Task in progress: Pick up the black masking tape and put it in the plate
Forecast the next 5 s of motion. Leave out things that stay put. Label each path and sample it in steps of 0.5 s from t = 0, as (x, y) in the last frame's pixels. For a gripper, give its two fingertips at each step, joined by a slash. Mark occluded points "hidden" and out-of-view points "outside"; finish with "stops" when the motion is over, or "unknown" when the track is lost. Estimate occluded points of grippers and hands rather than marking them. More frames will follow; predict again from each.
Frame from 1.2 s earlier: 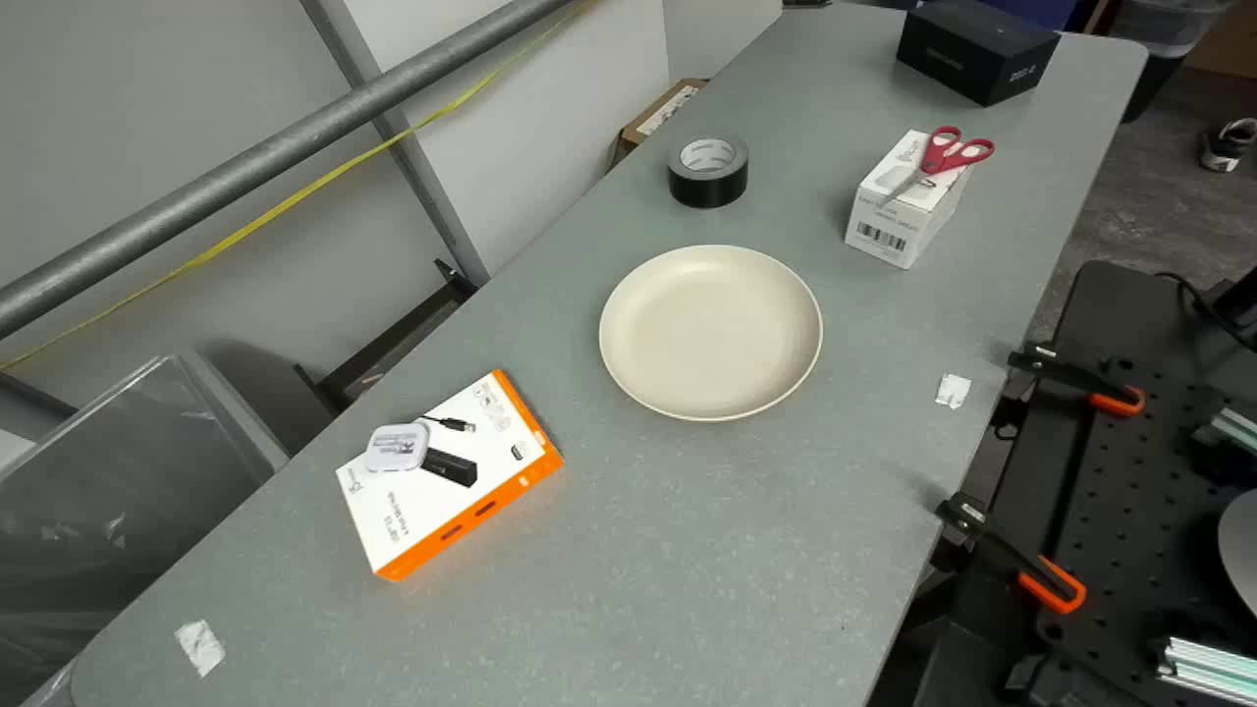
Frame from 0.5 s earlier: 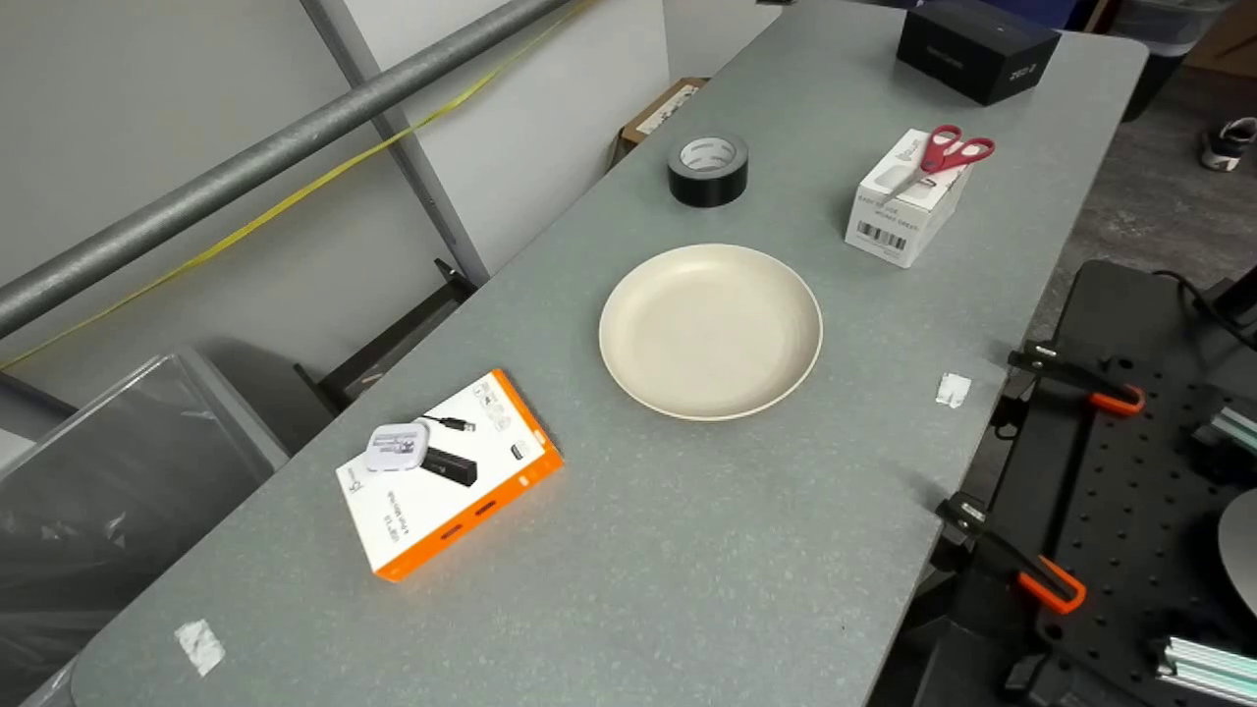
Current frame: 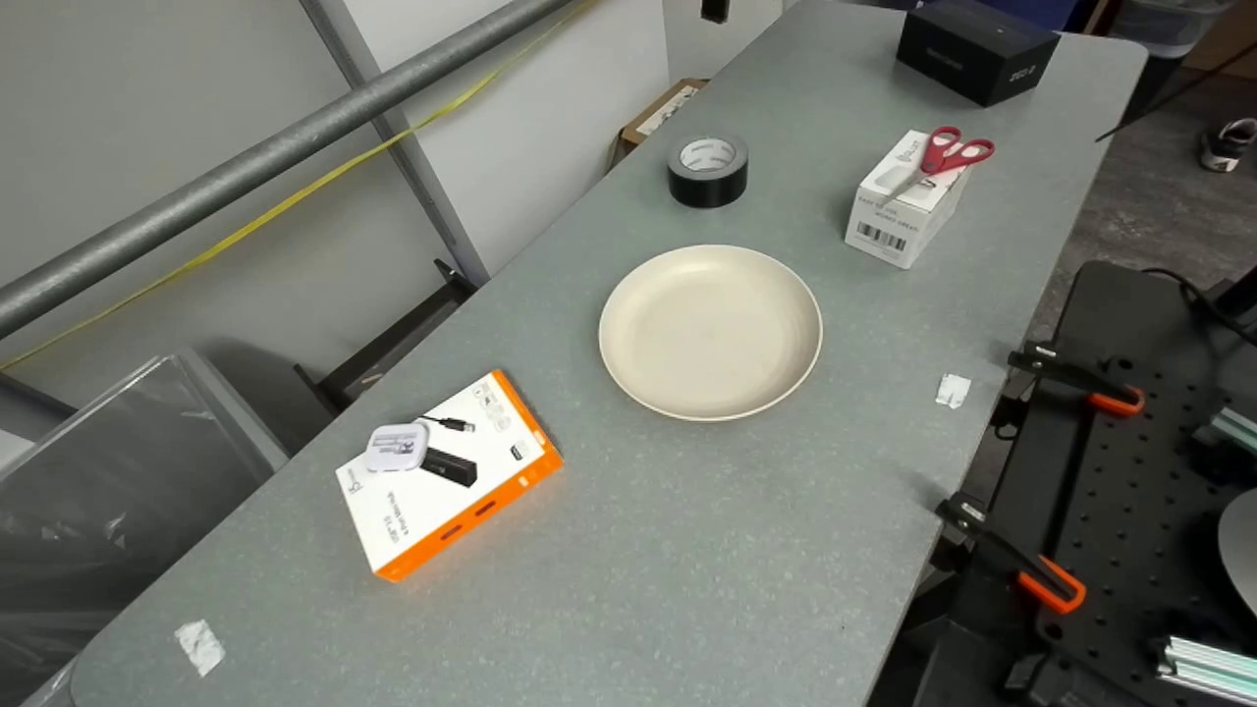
black tape roll: (707, 171) (707, 171) (707, 171) (707, 171) (707, 171) (707, 171) (704, 171) (674, 166) (631, 149) (637, 165) (656, 188)
black robot gripper: (717, 22)/(768, 0) (691, 77)/(742, 49) (664, 133)/(716, 98) (647, 167)/(698, 131) (642, 183)/(690, 150) (655, 191)/(694, 159) (664, 196)/(693, 167) (641, 177)/(655, 159) (600, 164)/(615, 141) (607, 186)/(621, 158) (628, 211)/(641, 182)

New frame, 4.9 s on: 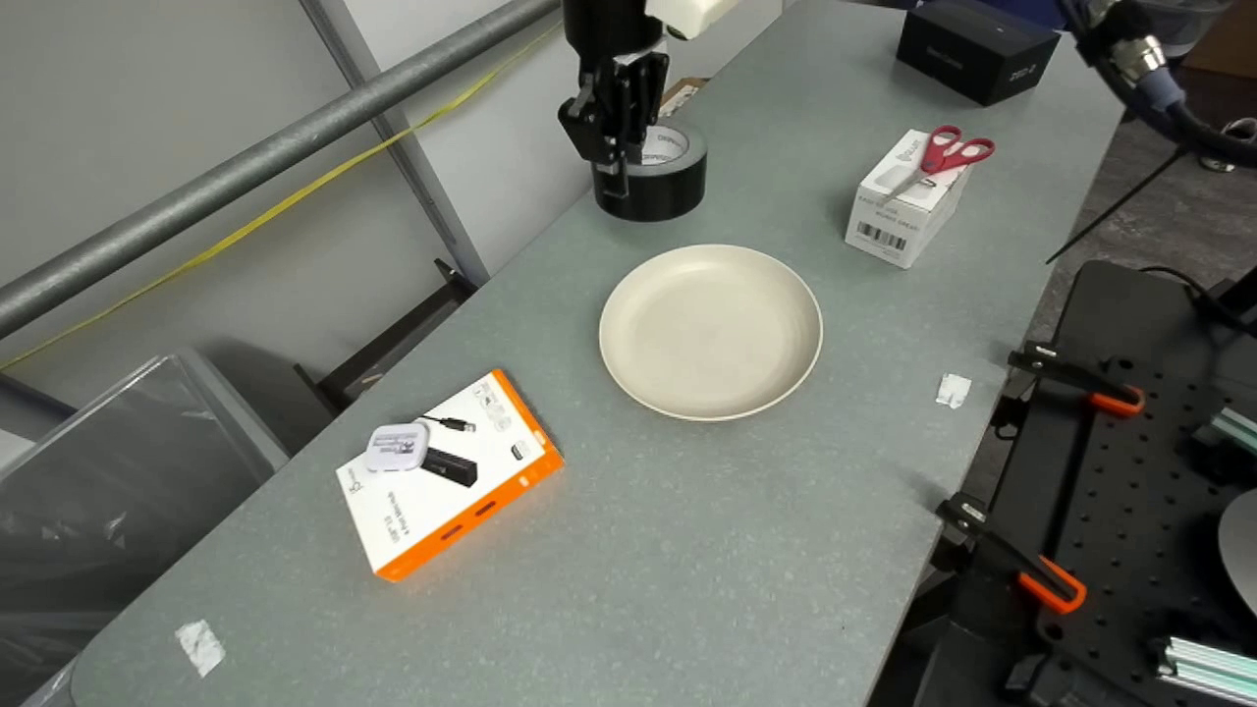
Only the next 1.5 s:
black tape roll: (650, 171) (674, 235) (698, 300) (700, 315)
black robot gripper: (621, 192)/(634, 163) (649, 262)/(660, 235) (678, 332)/(686, 307) (674, 353)/(689, 322)

